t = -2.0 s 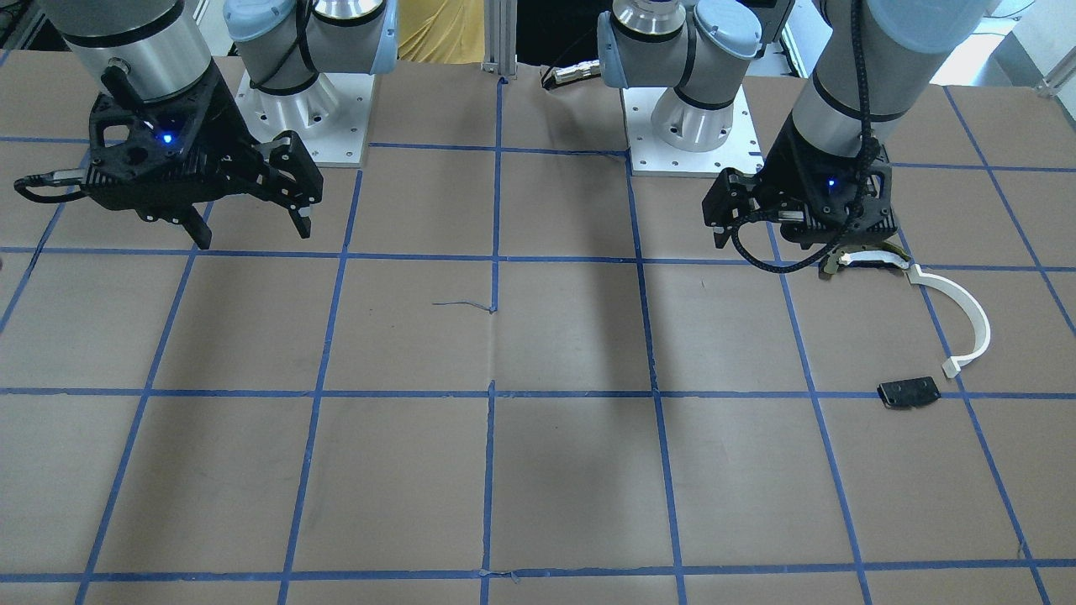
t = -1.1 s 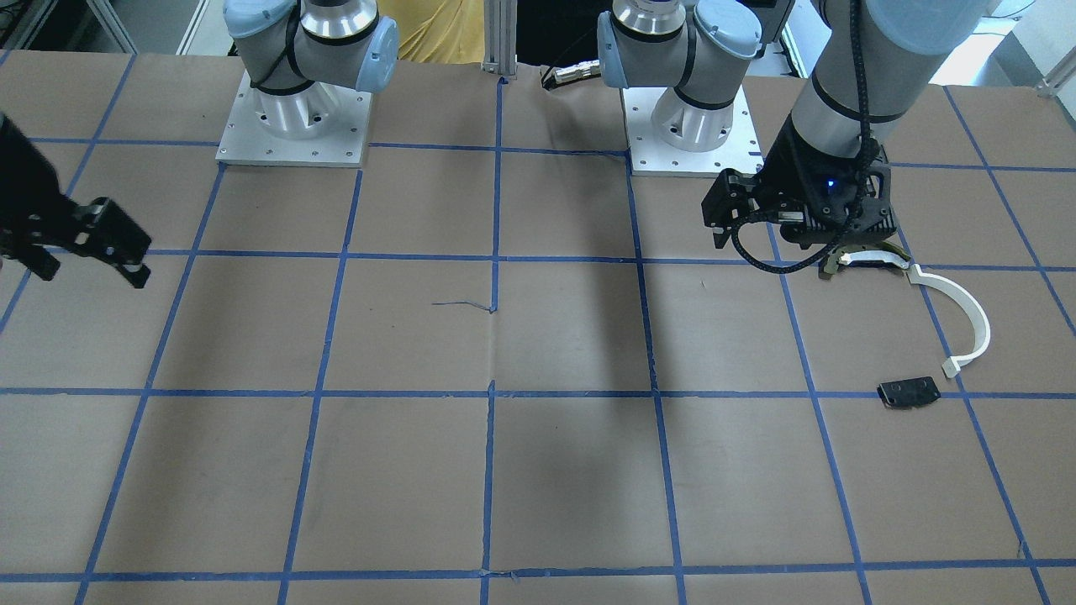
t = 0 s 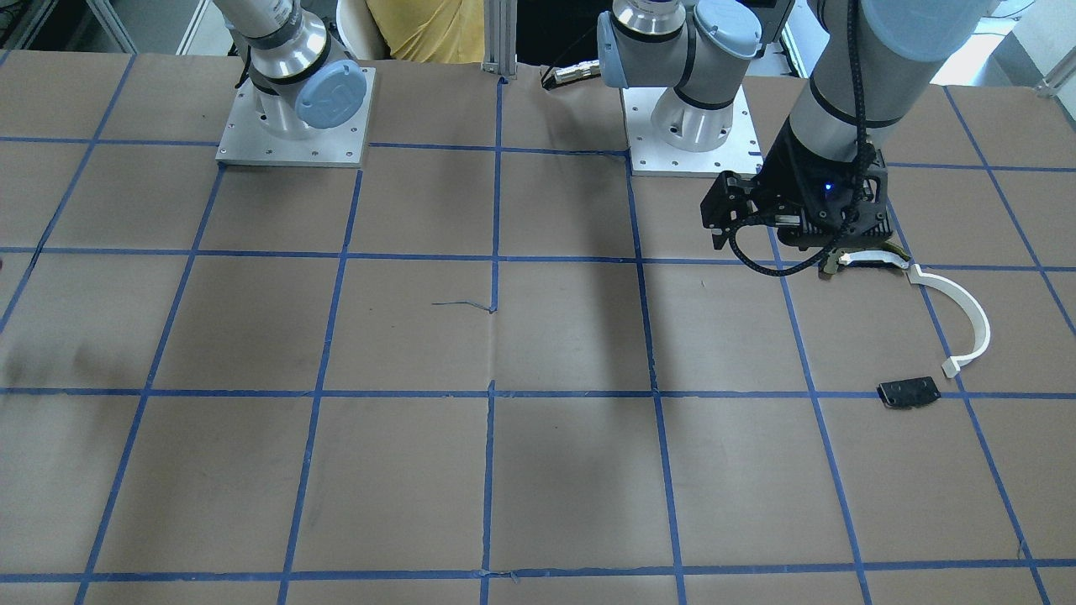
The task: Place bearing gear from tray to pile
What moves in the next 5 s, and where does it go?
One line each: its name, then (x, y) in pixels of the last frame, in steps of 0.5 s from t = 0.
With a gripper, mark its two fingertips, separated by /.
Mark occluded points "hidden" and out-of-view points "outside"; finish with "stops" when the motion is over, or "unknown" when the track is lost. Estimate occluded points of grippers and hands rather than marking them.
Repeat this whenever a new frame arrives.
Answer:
robot's right gripper: outside outside outside outside outside outside outside outside (258, 369)/(240, 370) (498, 329)/(483, 330) (537, 324)/(515, 327)

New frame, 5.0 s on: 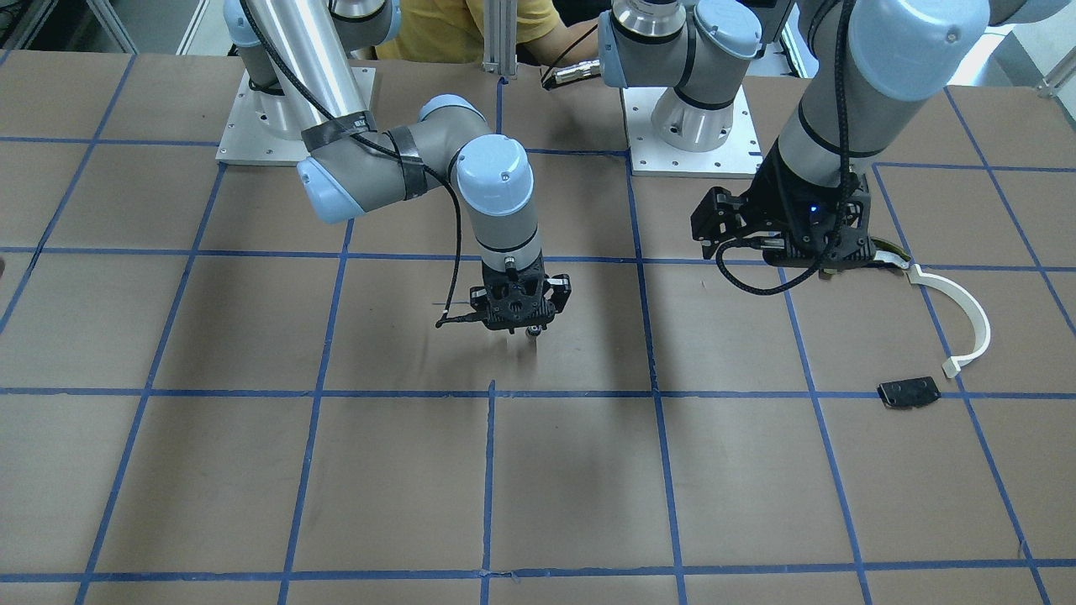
robot's left gripper: (781, 255)/(707, 253) (719, 292)/(649, 286) (623, 319)/(559, 308) (577, 333)/(520, 319) (566, 335)/(513, 321) (555, 334)/(521, 325) (544, 332)/(530, 330) (623, 355)/(607, 352) (828, 355)/(811, 352) (919, 337)/(904, 335) (926, 336)/(912, 334)
robot's right gripper: (537, 324)/(514, 327) (427, 348)/(362, 355) (147, 339)/(72, 345) outside outside outside outside outside outside outside (22, 401)/(1, 402)

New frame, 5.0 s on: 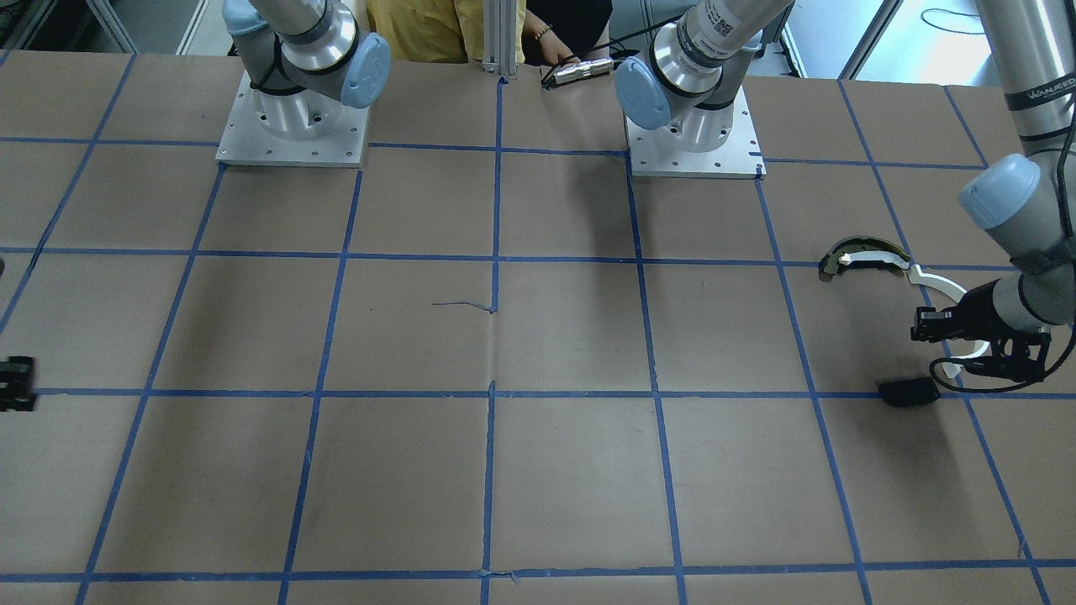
robot's left gripper: (926, 336)/(912, 334) (920, 343)/(906, 341) (933, 342)/(896, 337) (955, 352)/(899, 345) (926, 373)/(861, 362) (795, 372)/(728, 364) (646, 357)/(583, 351) (592, 348)/(534, 340) (585, 347)/(530, 340) (582, 346)/(535, 340) (568, 345)/(547, 342)
robot's right gripper: (25, 401)/(5, 402) (371, 377)/(354, 375) (541, 347)/(526, 344) (554, 343)/(527, 339) (418, 333)/(350, 327) (332, 217)/(251, 213) (321, 206)/(234, 209) (310, 240)/(221, 245) (297, 240)/(207, 245) stops

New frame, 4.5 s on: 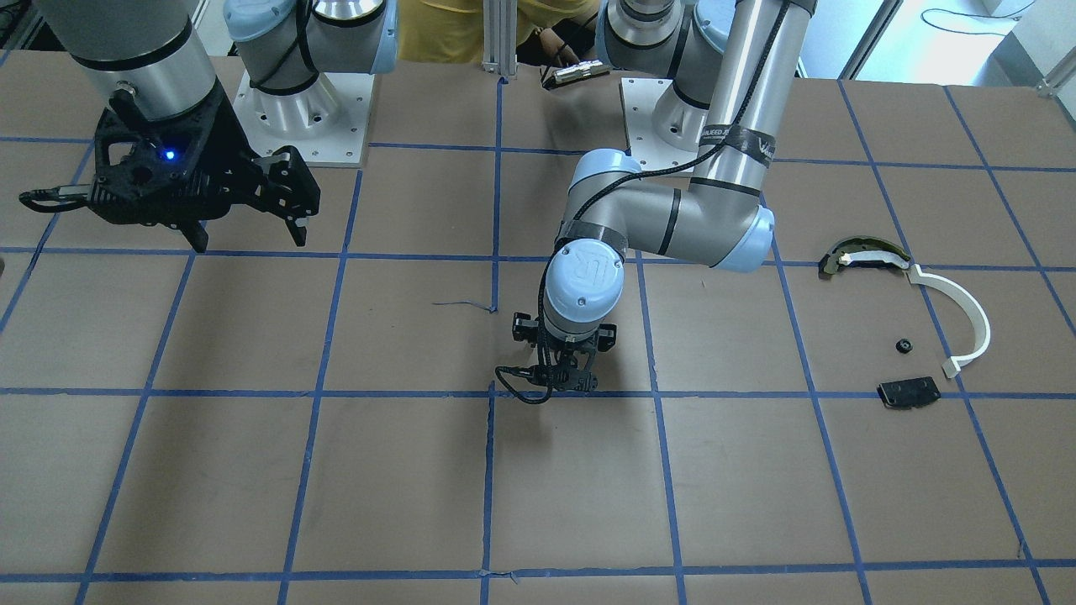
robot's left gripper: (583, 346)/(534, 340) (569, 345)/(546, 342) (569, 347)/(553, 346) (668, 362)/(651, 360) (818, 360)/(802, 357) (890, 347)/(875, 344) (896, 341)/(881, 339) (899, 337)/(885, 335) (901, 340)/(886, 338) (904, 340)/(888, 338) (926, 343)/(875, 337)

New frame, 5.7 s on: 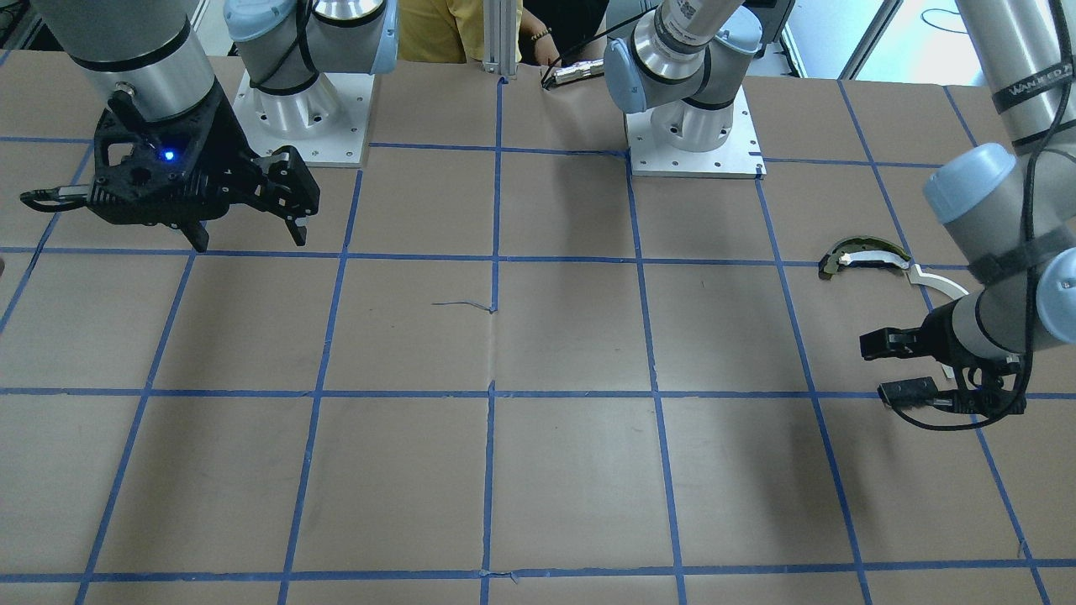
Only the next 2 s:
robot's left gripper: (930, 354)/(865, 353) (866, 319)/(790, 316) (818, 233)/(738, 226) (771, 221)/(694, 210) (771, 220)/(694, 209)

